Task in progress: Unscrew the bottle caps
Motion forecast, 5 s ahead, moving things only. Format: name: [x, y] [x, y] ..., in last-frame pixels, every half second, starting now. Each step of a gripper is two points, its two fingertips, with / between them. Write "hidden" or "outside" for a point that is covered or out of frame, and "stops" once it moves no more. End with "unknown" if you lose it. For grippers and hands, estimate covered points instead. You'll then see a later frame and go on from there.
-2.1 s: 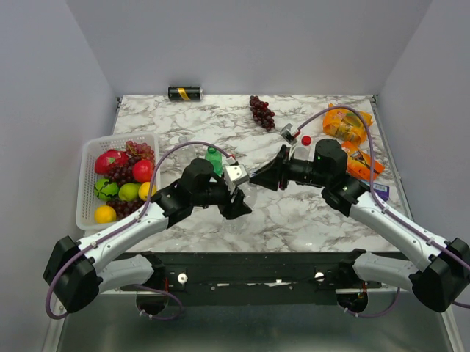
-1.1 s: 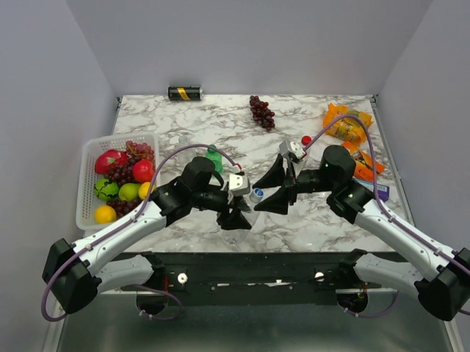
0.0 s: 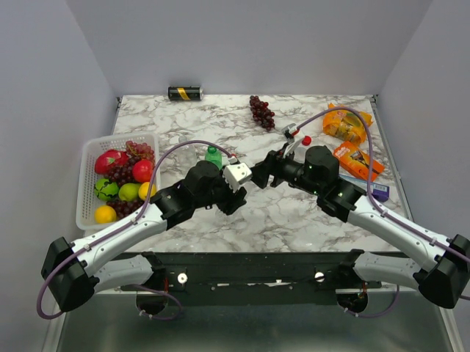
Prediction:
clear plastic bottle: [234, 196] [235, 197] [238, 199] [242, 230] [239, 220] [236, 204] [234, 197] [233, 196] [234, 196] [236, 198] [239, 204]
blue and white bottle cap: hidden hidden hidden [256, 202] [256, 193] [253, 178] [251, 171] [251, 170] hidden hidden hidden
robot's left gripper: [238, 189]/[246, 202] [237, 189]/[246, 201] [242, 194]/[249, 208] [254, 223]/[252, 238] [256, 224]/[253, 239] [243, 192]/[250, 206] [237, 187]/[246, 200] [237, 187]/[245, 199] [237, 187]/[246, 200] [239, 191]/[247, 204] [244, 194]/[251, 208]
robot's right gripper: [243, 171]/[255, 165] [242, 171]/[247, 168] [245, 177]/[248, 172] [252, 208]/[250, 200] [253, 216]/[249, 199] [256, 185]/[265, 170] [250, 182]/[257, 173] [248, 183]/[255, 175] [244, 179]/[251, 172] [244, 176]/[249, 172] [247, 179]/[251, 174]

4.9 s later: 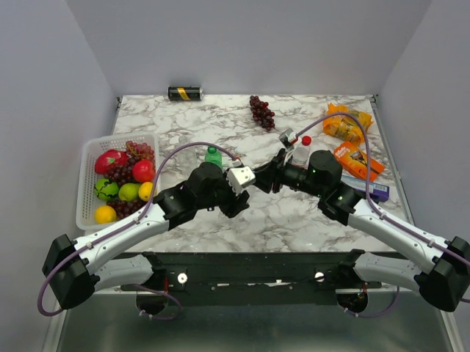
clear plastic bottle: [237, 199] [246, 222] [249, 224] [250, 224] [236, 204] [221, 184] [215, 180] [215, 180] [215, 180] [219, 182] [236, 194]
blue and white bottle cap: hidden [262, 195] [267, 199] [270, 197] [272, 186] [273, 177] hidden hidden hidden [243, 192] [243, 192]
robot's left gripper: [242, 193]/[249, 206] [256, 215]/[257, 230] [261, 218]/[259, 234] [261, 217]/[260, 232] [252, 202]/[256, 217] [221, 171]/[233, 181] [213, 167]/[226, 176] [212, 167]/[226, 176] [213, 167]/[226, 176] [220, 170]/[232, 181] [239, 187]/[247, 201]
robot's right gripper: [246, 177]/[250, 172] [257, 202]/[255, 194] [263, 205]/[260, 197] [264, 204]/[261, 193] [266, 185]/[267, 177] [263, 183]/[268, 179] [241, 194]/[247, 191] [237, 195]/[244, 191] [233, 196]/[249, 189] [241, 185]/[257, 178] [254, 177]/[265, 167]

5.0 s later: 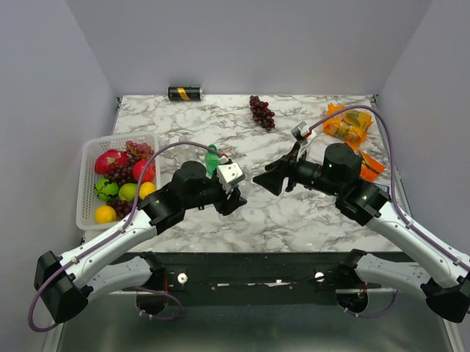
clear plastic bottle: [236, 194] [239, 201] [241, 201] [245, 200] [244, 186] [243, 169] [242, 155] stops
robot's left gripper: [239, 187]/[247, 201] [243, 194]/[249, 208] [243, 196]/[249, 210] [241, 188]/[252, 213] [209, 163]/[229, 178] [196, 156]/[219, 169] stops
robot's right gripper: [254, 177]/[265, 167] [246, 186]/[253, 177] [245, 187]/[249, 182] [249, 178]/[255, 174] [256, 150]/[264, 146] [240, 142]/[248, 138] [237, 145]/[245, 141] [232, 147]/[251, 138] [255, 135]/[279, 126] [299, 138]/[318, 138] [296, 144]/[310, 144]

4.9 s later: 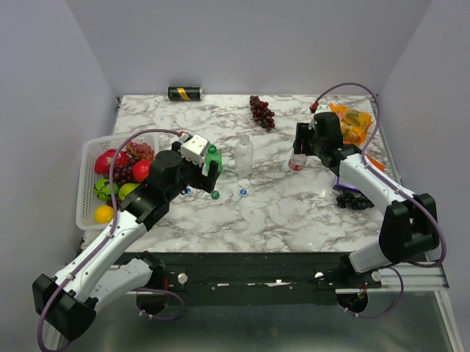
clear bottle with red label: [300, 155] [300, 157] [277, 180] [250, 195] [242, 191] [241, 190] [240, 188] [238, 191] [240, 210] [242, 218] [243, 207]
red bottle cap: hidden hidden hidden [263, 172] [255, 169] [254, 168] [253, 167] [249, 170] [251, 190] [254, 199] [255, 187]
robot's left gripper: [196, 159]/[219, 172] [205, 161]/[226, 176] [237, 180]/[249, 203] [243, 185]/[253, 210] [245, 191]/[251, 206] [242, 190]/[249, 203] [240, 189]/[248, 203] [239, 191]/[246, 205] [248, 212]/[248, 229] [250, 225]/[247, 240] [249, 205]/[251, 222]
robot's right gripper: [295, 145]/[311, 144] [300, 144]/[309, 143] [281, 166]/[287, 162] [253, 180]/[257, 175] [247, 177]/[251, 172] [253, 166]/[262, 160] [249, 167]/[256, 163] [248, 169]/[252, 165] [250, 193]/[249, 184] [254, 204]/[251, 194] [266, 183]/[273, 161]

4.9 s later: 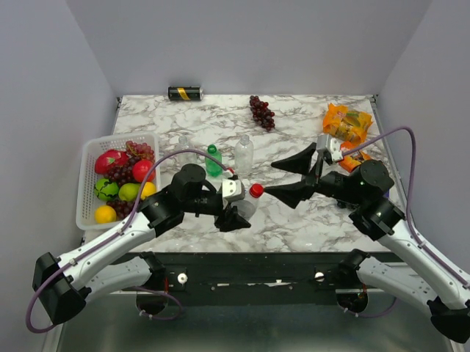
clear bottle with red label: [244, 209] [236, 192] [234, 189] [234, 188] [236, 188] [243, 201] [247, 217] [248, 216] [242, 198] [237, 189] [237, 189]
red bottle cap: [256, 190] [249, 171] [248, 167] [249, 167] [250, 167] [255, 179] [260, 197] [260, 197] [254, 178] [250, 168] [251, 168]
robot's left gripper: [250, 209]/[252, 225] [236, 189]/[244, 202] [234, 187]/[243, 201] [235, 189]/[244, 202] [237, 190]/[246, 202] [244, 198]/[250, 212] [255, 228]/[252, 243] [256, 224]/[253, 239] [244, 195]/[250, 210] [237, 189]/[246, 202] [237, 191]/[245, 204]
robot's right gripper: [264, 187]/[271, 163] [255, 174]/[264, 165] [248, 176]/[256, 169] [244, 176]/[252, 169] [243, 173]/[251, 167] [248, 178]/[251, 173] [260, 210]/[257, 201] [264, 213]/[259, 190] [260, 189]/[264, 172] [251, 178]/[256, 169] [245, 174]/[251, 166]

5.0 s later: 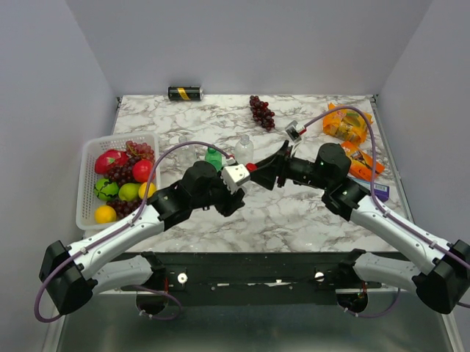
clear bottle with red label: [237, 189] [239, 191] [240, 192] [236, 187] [231, 180] [231, 180] [232, 181] [235, 185] [241, 193] [245, 199] [247, 200]
red bottle cap: [250, 168] [255, 167] [259, 166] [282, 148] hidden hidden hidden [273, 189] [273, 189] hidden hidden
robot's left gripper: [237, 191]/[245, 204] [238, 192]/[246, 205] [241, 193]/[248, 206] [233, 186]/[243, 199] [229, 180]/[239, 192] [229, 180]/[239, 192] [229, 180]/[239, 192] [236, 185]/[244, 199] [244, 194]/[251, 208] [248, 199]/[253, 213] [248, 202]/[253, 217]
robot's right gripper: [245, 175]/[252, 167] [245, 172]/[250, 166] [255, 167]/[260, 162] [281, 147]/[288, 145] [276, 175]/[284, 173] [267, 191]/[274, 190] [265, 189]/[280, 186] [267, 182]/[282, 179] [268, 171]/[279, 162] [254, 187]/[261, 177] [252, 185]/[254, 183]

